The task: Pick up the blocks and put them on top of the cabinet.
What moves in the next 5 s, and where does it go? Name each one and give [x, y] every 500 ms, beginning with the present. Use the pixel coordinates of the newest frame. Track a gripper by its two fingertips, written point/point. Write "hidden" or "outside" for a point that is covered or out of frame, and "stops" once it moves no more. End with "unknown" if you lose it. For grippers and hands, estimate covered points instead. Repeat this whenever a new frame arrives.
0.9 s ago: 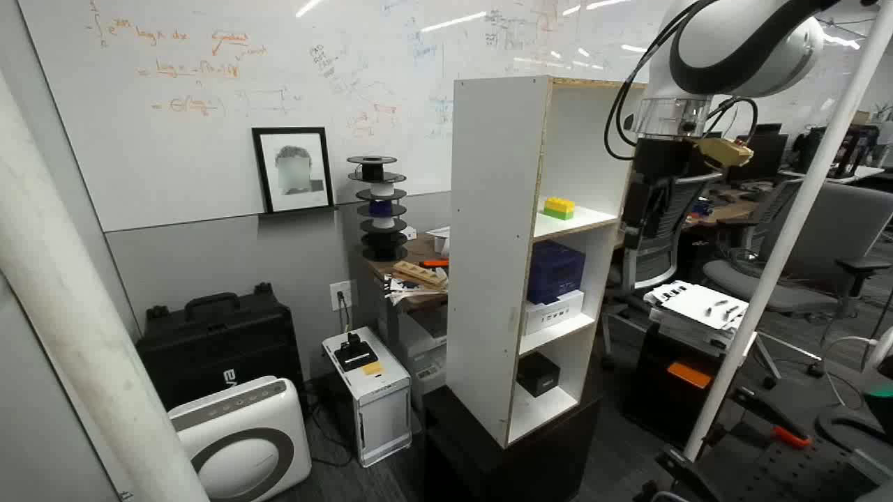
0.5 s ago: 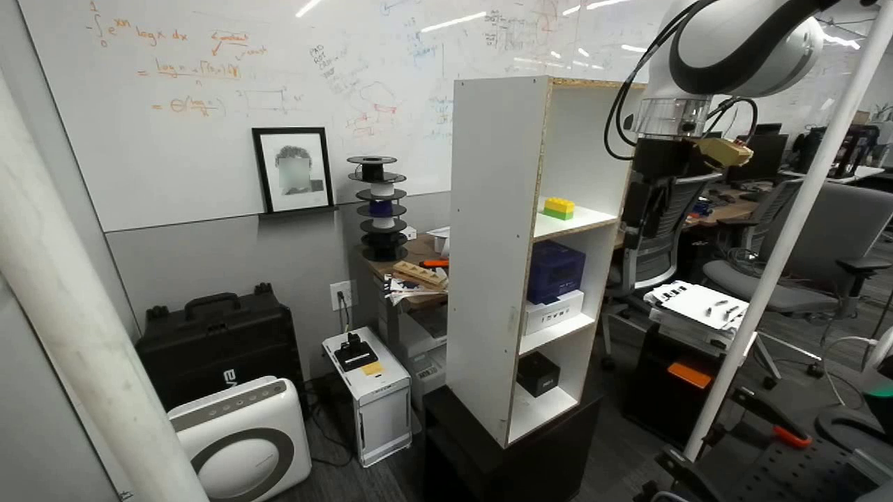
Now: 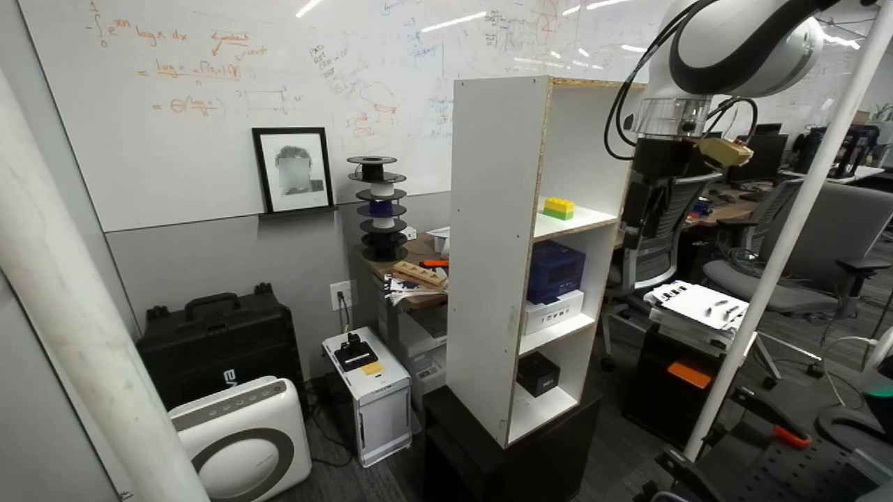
yellow and green blocks: [560, 208] [560, 208] [560, 208] [561, 208] [564, 208] [566, 208] [599, 213] [635, 176] [645, 54] [619, 59] [594, 63]
gripper: [648, 238]/[631, 249] [648, 238]/[630, 249] [627, 227]/[600, 234] [608, 215]/[578, 219] [572, 208]/[543, 209] [559, 213]/[546, 213] [592, 222]/[580, 222] [625, 188]/[613, 188] [635, 72]/[621, 67] [586, 73]/[570, 68] [581, 73]/[546, 63]

